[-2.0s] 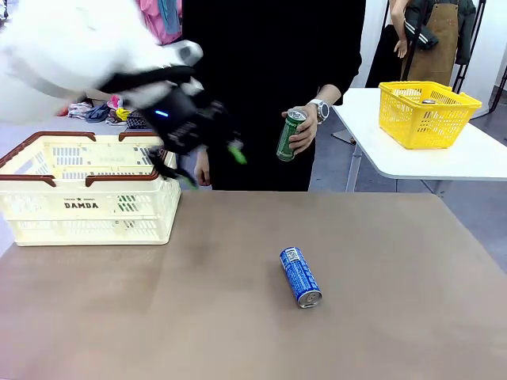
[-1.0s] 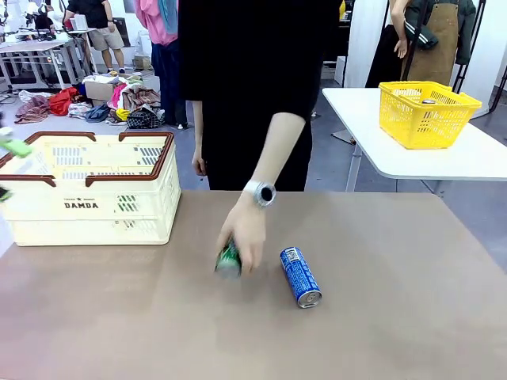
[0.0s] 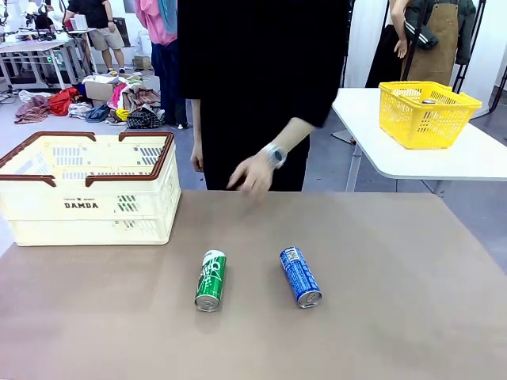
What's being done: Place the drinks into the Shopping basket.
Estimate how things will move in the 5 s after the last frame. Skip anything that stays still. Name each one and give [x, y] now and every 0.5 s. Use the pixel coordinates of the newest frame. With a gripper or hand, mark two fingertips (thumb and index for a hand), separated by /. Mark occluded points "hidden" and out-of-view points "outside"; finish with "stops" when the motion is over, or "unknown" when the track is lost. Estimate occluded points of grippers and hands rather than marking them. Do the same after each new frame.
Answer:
blue drink can: [300, 277] [300, 277] [300, 277] [300, 277] [300, 277] [300, 277] [301, 277] [302, 278] [303, 278] [305, 274] [300, 256]
hand on the left: [203, 169]/[200, 172] [217, 176]/[213, 178] [219, 174]/[216, 177] [207, 175]/[202, 180] [203, 174]/[198, 179] [203, 173]/[198, 177] outside outside outside outside outside
hand on the right: [228, 187]/[240, 195] [309, 187]/[315, 190] [320, 187]/[325, 190] outside outside outside outside outside outside outside outside
robot's left gripper: outside [102, 143]/[71, 181] [302, 195]/[245, 206] [344, 235]/[298, 246] [349, 235]/[302, 246] [331, 254]/[288, 260] [322, 273]/[282, 277] [321, 282]/[284, 285] [318, 283]/[291, 285] [312, 285]/[296, 287] [310, 270]/[295, 271]

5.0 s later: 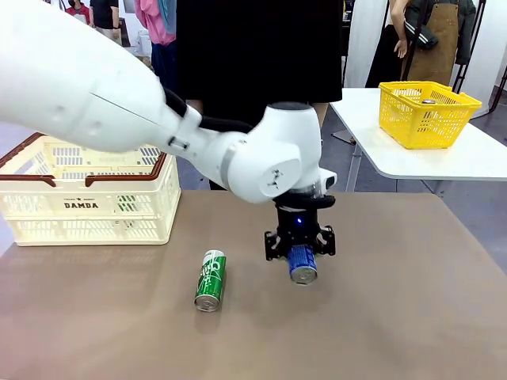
blue drink can: [300, 256] [250, 249] [239, 249] [190, 206] [91, 145] [62, 142] [76, 134] [83, 147] [88, 165] [90, 170] [92, 175]
hand on the right: outside [298, 178]/[302, 182] [300, 179]/[304, 183] [301, 180]/[305, 184] [302, 180]/[306, 184] [302, 182]/[306, 186] [303, 185]/[306, 189] [305, 182]/[309, 186] [309, 178]/[311, 182] [310, 183]/[313, 186] [311, 187]/[315, 190]
robot's left gripper: [310, 270]/[295, 271] [247, 262]/[234, 253] [248, 270]/[235, 261] [230, 226]/[216, 221] [85, 149]/[70, 150] [79, 152]/[64, 153] [87, 147]/[73, 146] [105, 155]/[93, 153] [102, 179]/[91, 179] [104, 187]/[92, 187] [106, 190]/[94, 190]

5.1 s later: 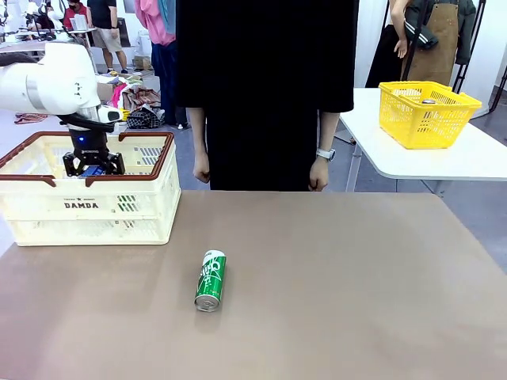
blue drink can: [93, 176] [82, 203] [60, 217] [52, 217] [56, 217] [85, 214] [119, 210] [134, 209] stops
blue drink can: [425, 119] [425, 119] [425, 119] [425, 119] [425, 119] [425, 119] [425, 119] [425, 119] [425, 119] [425, 119] [411, 112]
hand on the left: [208, 180]/[204, 182] [208, 182]/[204, 184] [207, 184]/[204, 186] [207, 185]/[204, 187] [208, 185]/[205, 188] [211, 186]/[208, 189] [215, 187]/[211, 190] [219, 186]/[214, 189] [221, 183]/[216, 186] [223, 180]/[219, 183] [218, 184]/[214, 186]
hand on the right: [311, 188]/[315, 191] [309, 188]/[314, 191] [306, 188]/[311, 191] [306, 187]/[309, 191] [305, 187]/[309, 191] [308, 182]/[311, 186] [311, 176]/[314, 180] [337, 158]/[342, 161] [378, 131]/[386, 133] [420, 104]/[430, 105] [399, 97]/[422, 100]
robot's left gripper: [108, 189]/[94, 189] [115, 185]/[85, 184] [113, 181]/[81, 180] [94, 145]/[62, 145] [43, 106]/[31, 129] [37, 135]/[47, 172] [39, 129]/[46, 165] [39, 131]/[46, 167] [39, 131]/[46, 167] [63, 113]/[60, 153] [160, 170]/[125, 193]

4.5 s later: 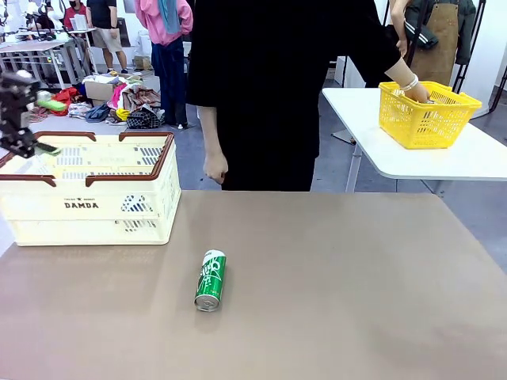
blue drink can: [425, 119] [411, 112] [372, 135] [299, 202] [300, 222] [302, 244] [303, 264] [303, 268] stops
hand on the left: [223, 180]/[219, 183] [218, 184]/[214, 186] [211, 183]/[207, 186] [202, 176]/[199, 179] [201, 180]/[197, 182] [203, 177]/[199, 180] [206, 173]/[203, 176] [218, 177]/[215, 180] [225, 178]/[221, 181] [224, 172]/[221, 175] outside
hand on the right: [420, 104]/[430, 105] [399, 97]/[422, 100] [359, 119]/[384, 124] [292, 184]/[303, 193] [292, 196]/[303, 213] [294, 212]/[314, 233] [294, 225]/[330, 249] [310, 167]/[318, 168] [314, 187]/[320, 190] [311, 189]/[317, 193] [303, 187]/[309, 190]
robot's left gripper: [63, 113]/[60, 153] [160, 170]/[125, 193] [168, 186]/[132, 204] [217, 221]/[175, 229] [162, 216]/[129, 231] outside [63, 214]/[53, 243] [65, 208]/[49, 237] [95, 211]/[74, 236] [198, 251]/[156, 255] [244, 240]/[199, 248]

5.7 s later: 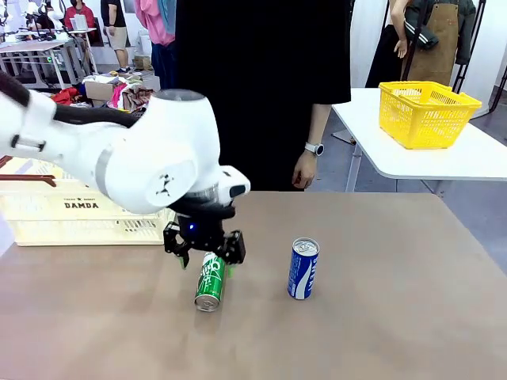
green Sprite can: [211, 280] [211, 280] [211, 279] [211, 277] [211, 275] [192, 249] [161, 207] [163, 202] [92, 135] [65, 135] [76, 147]
hand on the right: [293, 183]/[298, 187] [295, 181]/[300, 185] outside outside outside outside [311, 173]/[317, 175] [302, 181]/[307, 182] [300, 185]/[306, 186] [298, 188]/[304, 189] [297, 189]/[304, 190]
robot's left gripper: [231, 272]/[190, 265] [225, 289]/[192, 275] [227, 293]/[194, 281] [229, 288]/[200, 281] [226, 286]/[205, 282] [215, 247]/[191, 247] [181, 210]/[154, 214] [184, 212]/[157, 215] [107, 121]/[83, 124] [78, 135]/[56, 137] [84, 137]/[62, 139]

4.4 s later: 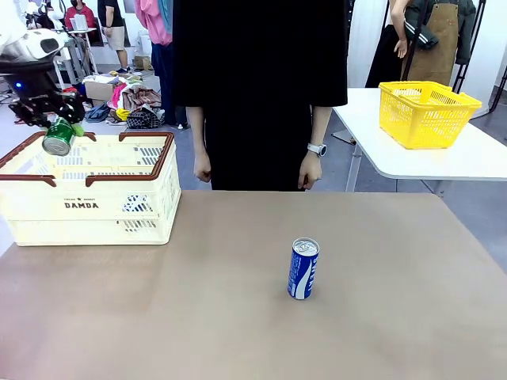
green Sprite can: [63, 132] [74, 144] [84, 157] [78, 173] [82, 181] [84, 192] [91, 208] [97, 221] stops
robot's left gripper: [80, 135]/[58, 136] [83, 137]/[61, 138] [100, 159]/[81, 158] [96, 185]/[77, 183] [101, 192]/[82, 191] [102, 190]/[80, 189] [106, 185]/[74, 184] [106, 180]/[75, 178] [63, 131]/[48, 151] outside outside

